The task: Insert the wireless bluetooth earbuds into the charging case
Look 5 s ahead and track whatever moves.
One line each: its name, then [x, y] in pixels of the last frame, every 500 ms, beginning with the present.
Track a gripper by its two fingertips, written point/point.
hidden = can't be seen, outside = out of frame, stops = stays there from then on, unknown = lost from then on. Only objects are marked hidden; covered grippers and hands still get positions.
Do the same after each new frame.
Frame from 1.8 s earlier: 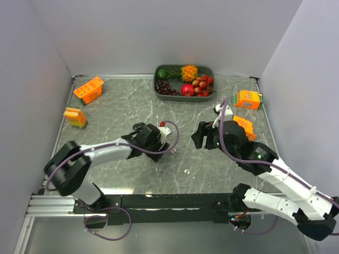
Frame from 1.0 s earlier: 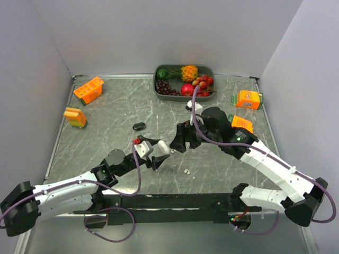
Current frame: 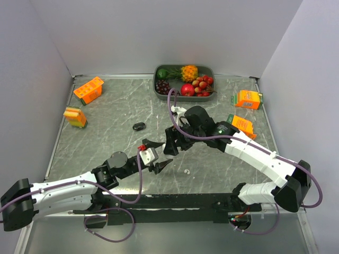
white charging case: [167, 151] [166, 151] [166, 150] [166, 150] [166, 149] [167, 150] [167, 150] [168, 150] [170, 150] [175, 152] [176, 156]
robot's left gripper: [165, 144]/[172, 159] [164, 144]/[172, 159] [164, 144]/[172, 159] [163, 143]/[171, 158] [162, 143]/[170, 158] [162, 143]/[170, 158] [163, 143]/[171, 158] [164, 143]/[172, 158] [162, 139]/[172, 157] [161, 139]/[172, 156] [171, 153]/[175, 173]
robot's right gripper: [164, 152]/[175, 145] [165, 151]/[176, 144] [167, 149]/[177, 142] [168, 147]/[179, 141] [169, 145]/[181, 139] [168, 143]/[178, 137] [165, 147]/[172, 143] [166, 147]/[169, 146] [170, 143]/[172, 142] [175, 147]/[176, 145] [173, 154]/[174, 151]

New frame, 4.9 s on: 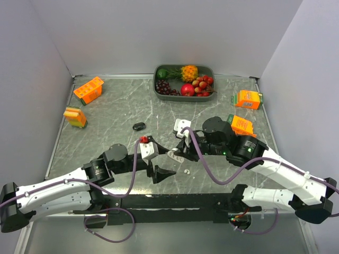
white charging case: [176, 155] [174, 161] [173, 164] [172, 163] [165, 159] [156, 152] stops
robot's left gripper: [171, 152]/[176, 172] [173, 160]/[174, 171] [173, 162]/[174, 170] [172, 163]/[173, 170] [166, 159]/[167, 165] [153, 151]/[156, 156] [154, 152]/[158, 156] stops
robot's right gripper: [174, 152]/[175, 149] [170, 160]/[171, 156] [170, 161]/[170, 158] [169, 162]/[170, 153] [176, 142]/[184, 129] [184, 154]/[191, 152] [187, 164]/[192, 163] [187, 167]/[191, 166] [188, 171]/[192, 170] [186, 172]/[189, 171] [187, 170]/[187, 170]

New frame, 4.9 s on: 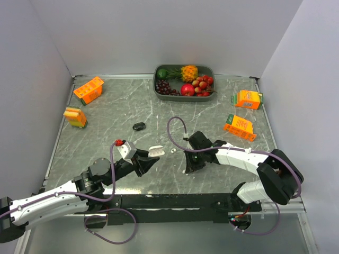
white charging case: [156, 151] [155, 150] [162, 155] [168, 161] [170, 163] [170, 163] [170, 163] [170, 162] [169, 161] stops
white earbud: [185, 172] [185, 147] [180, 152] [177, 159] [176, 163] [176, 164] [175, 164] [174, 163] [174, 162] stops
robot's left gripper: [156, 153]/[159, 157] [155, 152]/[159, 156] [161, 153]/[164, 158] [169, 161]/[170, 167] [171, 164]/[171, 170] [171, 164]/[171, 170] [171, 164]/[171, 170] [170, 163]/[171, 169] [170, 161]/[171, 167] stops
robot's right gripper: [187, 172]/[187, 172] [188, 147]/[188, 147] [187, 151]/[187, 151] [178, 160]/[178, 160] [179, 162]/[179, 162] [178, 164]/[178, 164] [177, 163]/[177, 163] [177, 163]/[177, 163] [177, 160]/[177, 160] stops

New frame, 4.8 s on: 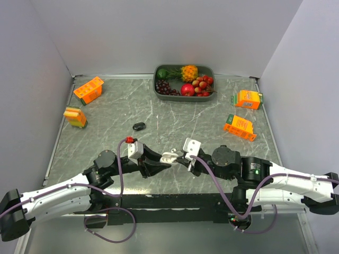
white charging case: [169, 158] [169, 158] [168, 158] [168, 157] [167, 156] [164, 156] [158, 156] stops
white earbud: [174, 159] [173, 160] [173, 160] [172, 159] [171, 159] [168, 158] [163, 158] stops
robot's left gripper: [170, 159]/[171, 165] [169, 159]/[170, 165] [169, 159]/[170, 165] [169, 158]/[170, 164] [169, 158]/[170, 164] [165, 156]/[166, 162] [159, 157]/[160, 162] stops
robot's right gripper: [176, 159]/[176, 159] [175, 160]/[175, 160] [175, 160]/[175, 159] [175, 160]/[176, 157] [175, 161]/[178, 153] [191, 135]/[201, 128] [179, 147]/[183, 146] [171, 147]/[176, 145] [173, 147]/[177, 145] [172, 148]/[175, 147] [173, 150]/[175, 149]

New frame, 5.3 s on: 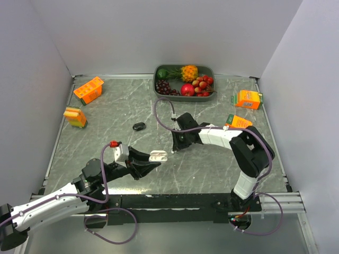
white charging case: [158, 156] [159, 148] [160, 141] [163, 136] stops
white earbud: [163, 159] [164, 150] [165, 142] [167, 137] [167, 134] hidden hidden hidden hidden hidden hidden
white earbud: [173, 151] [177, 141] [180, 134] [175, 135] [169, 133] [162, 135] stops
robot's left gripper: [159, 157]/[160, 163] [157, 152]/[159, 157] [161, 143]/[164, 147] [163, 137]/[167, 142] stops
robot's right gripper: [174, 150]/[175, 149] [181, 128]/[182, 128] [184, 131]/[186, 130] [177, 133]/[178, 133] [171, 130]/[172, 130] [164, 133]/[165, 132] [162, 133]/[163, 132] [161, 133]/[163, 132] [162, 134]/[163, 133] [163, 135]/[165, 134] [162, 137]/[166, 135]

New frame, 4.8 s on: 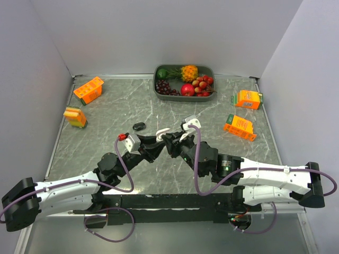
robot's right gripper: [163, 136]/[165, 134] [162, 137]/[166, 135] [163, 138]/[167, 135] [163, 138]/[168, 136] [163, 138]/[168, 136] [159, 139]/[169, 134] [163, 138]/[173, 133] [164, 138]/[174, 133] [162, 138]/[172, 133] [163, 141]/[174, 134] [165, 142]/[176, 135]

